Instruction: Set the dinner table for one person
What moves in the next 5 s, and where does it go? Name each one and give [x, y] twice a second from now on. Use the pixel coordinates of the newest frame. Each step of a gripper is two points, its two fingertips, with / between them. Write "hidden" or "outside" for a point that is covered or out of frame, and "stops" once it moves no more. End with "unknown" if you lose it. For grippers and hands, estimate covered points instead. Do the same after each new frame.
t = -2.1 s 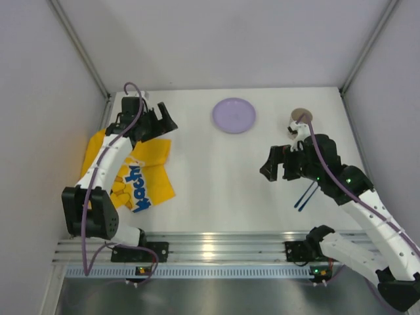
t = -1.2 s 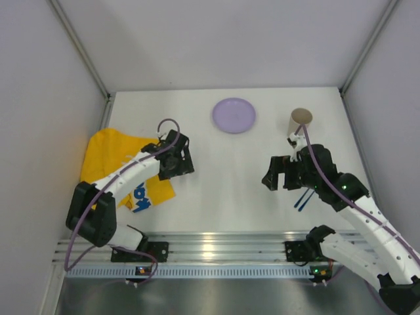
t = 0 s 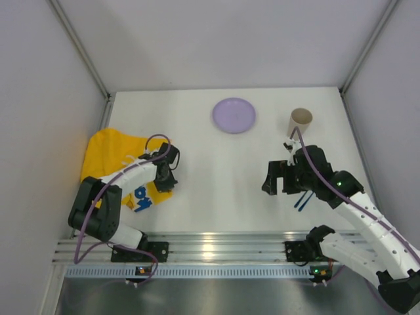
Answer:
yellow Pikachu placemat: [128, 169] [183, 173] [190, 177] [190, 177] [190, 177] [190, 177] [190, 177] [190, 177] [200, 175] [222, 174] [233, 181]
robot's left gripper: [170, 190]/[170, 190] [250, 172]/[250, 172] [242, 193]/[262, 204] [198, 187]/[221, 183] [183, 207]/[207, 205] [172, 212]/[192, 209] [165, 228]/[182, 224] [177, 224]/[180, 223] [180, 221]/[180, 221] [183, 206]/[183, 206] [173, 210]/[173, 210]
robot's right gripper: [263, 187]/[285, 184] [265, 184]/[288, 182] [263, 184]/[285, 182] [222, 178]/[235, 178] [231, 164]/[248, 168] [239, 180]/[258, 182] [233, 180]/[250, 183] [234, 182]/[244, 185] [245, 184]/[245, 185] [280, 183]/[281, 183] [294, 190]/[294, 190]

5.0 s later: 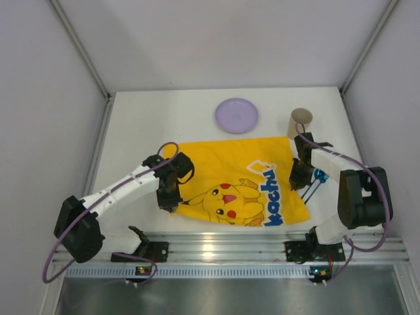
yellow Pikachu placemat: [234, 182] [231, 185] [229, 186] [229, 186] [227, 184] [222, 184] stops
purple plate: [236, 116] [236, 116] [236, 116] [236, 116] [236, 116] [236, 116] [236, 116] [235, 116] [232, 120] [225, 163] [224, 187]
robot's left gripper: [172, 211]/[172, 211] [155, 209]/[179, 204] [155, 189]/[173, 180] [171, 172]/[187, 165] [170, 165]/[185, 158] [166, 166]/[180, 158] [163, 158]/[178, 150] [160, 160]/[175, 152] [161, 160]/[176, 152] [153, 156]/[173, 146] [146, 152]/[167, 143]
robot's right gripper: [294, 189]/[294, 189] [289, 190]/[289, 190] [275, 188]/[292, 194] [275, 162]/[293, 168] [270, 155]/[286, 161] [250, 124]/[263, 131] [247, 116]/[259, 122] [251, 124]/[251, 125] [253, 122]/[253, 122] [250, 170]/[250, 170] [245, 186]/[245, 186]

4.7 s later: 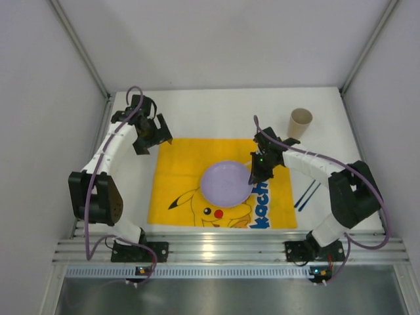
beige cup: [299, 123] [299, 123] [299, 123] [299, 123] [297, 121] [267, 122] [260, 142] [261, 154] stops
robot's left gripper: [149, 152]/[170, 143] [145, 153]/[166, 143] [150, 151]/[170, 142] [160, 148]/[178, 139] [161, 147]/[179, 138] [163, 140]/[181, 131] [157, 138]/[177, 129] [155, 141]/[176, 133] [188, 139]/[211, 138] [187, 149]/[209, 150] [164, 152]/[185, 148]
robot's right gripper: [250, 182]/[251, 182] [239, 184]/[252, 184] [285, 106]/[299, 112] [303, 119]/[315, 126] [308, 123]/[308, 123] [275, 114]/[275, 114] [274, 147]/[274, 147] [263, 148]/[278, 149] [301, 150]/[325, 160] [314, 178]/[326, 189] [319, 185]/[323, 189]

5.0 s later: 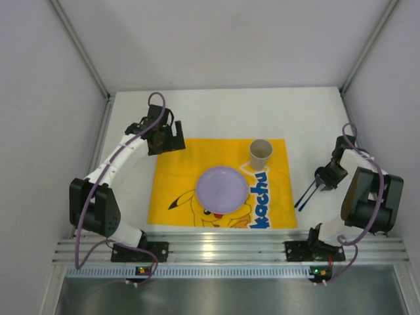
blue fork: [315, 190] [316, 192] [322, 181] [292, 141] [228, 137] [185, 164] [179, 187] [180, 192] stops
robot's left gripper: [162, 152]/[183, 148] [161, 152]/[182, 148] [163, 151]/[183, 146] [165, 142]/[185, 136] [147, 140]/[170, 130] [131, 148]/[154, 135] [128, 152]/[151, 140] [129, 153]/[153, 141] [134, 154]/[157, 144] [149, 156]/[171, 147] [160, 152]/[181, 144]
robot's right gripper: [319, 186]/[323, 190] [322, 188]/[322, 188] [327, 181]/[327, 182] [305, 131]/[306, 131] [221, 127]/[221, 127] [183, 162]/[183, 162] [178, 181]/[179, 181] [176, 183]/[182, 184] [184, 151]/[194, 152] [301, 144]/[316, 153] [308, 173]/[319, 181]

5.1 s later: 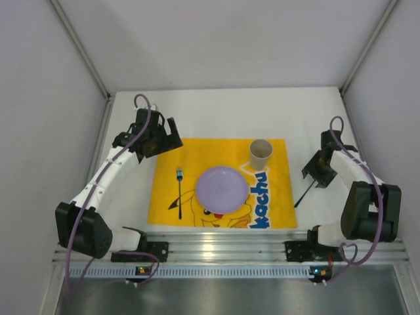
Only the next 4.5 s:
blue spoon: [311, 186] [311, 186] [314, 182] [310, 175] [273, 191] [259, 193] [255, 193] stops
robot's left gripper: [161, 151]/[182, 143] [163, 147]/[184, 140] [163, 144]/[184, 137] [167, 145]/[187, 137] [166, 142]/[187, 134] [160, 145]/[181, 137] [159, 143]/[181, 136] [160, 143]/[182, 136] [159, 160]/[181, 153] [154, 170]/[175, 163]
robot's right gripper: [306, 178]/[317, 186] [313, 181]/[318, 185] [319, 181]/[319, 181] [314, 158]/[314, 159] [275, 185]/[275, 185] [257, 185]/[257, 185] [254, 184]/[267, 185] [260, 159]/[282, 160] [269, 173]/[291, 173] [274, 187]/[293, 188]

